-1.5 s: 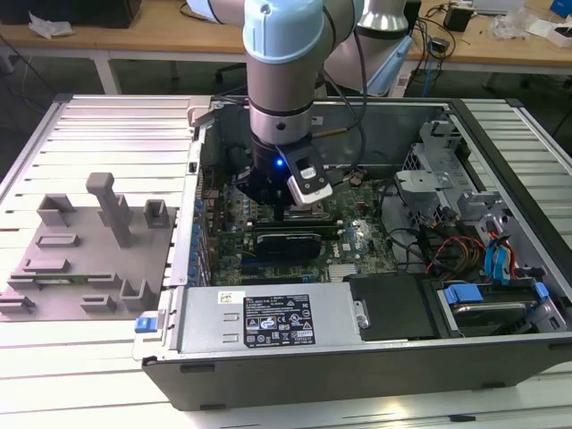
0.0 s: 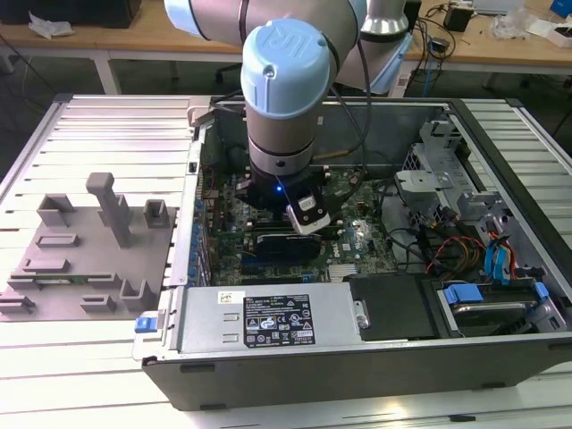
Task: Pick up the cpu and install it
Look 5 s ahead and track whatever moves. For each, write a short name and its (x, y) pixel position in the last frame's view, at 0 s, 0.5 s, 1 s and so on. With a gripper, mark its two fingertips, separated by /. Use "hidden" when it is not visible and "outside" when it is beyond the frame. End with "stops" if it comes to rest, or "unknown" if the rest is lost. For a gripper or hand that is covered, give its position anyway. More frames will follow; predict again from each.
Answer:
gripper: (278, 216)/(277, 216) (277, 216)/(277, 216) (276, 217)/(276, 217) (274, 216)/(274, 216) (274, 216)/(274, 216) (274, 211)/(274, 211) (275, 206)/(275, 206) (280, 214)/(280, 214) (285, 208)/(285, 208) (286, 201)/(285, 201) (290, 199)/(290, 199)

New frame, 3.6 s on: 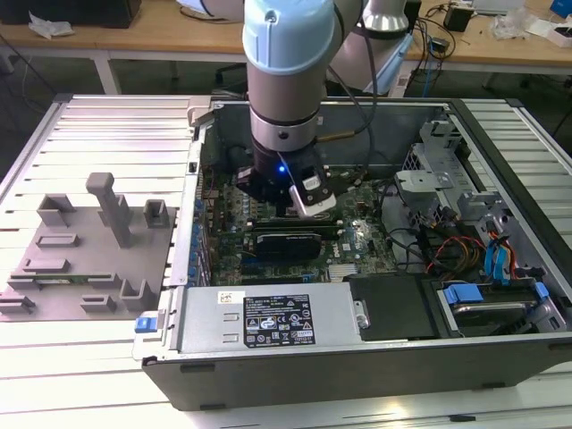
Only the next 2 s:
gripper: (282, 213)/(281, 213) (286, 206)/(285, 206) (286, 199)/(286, 199) (292, 199)/(291, 199) (295, 195)/(295, 195)

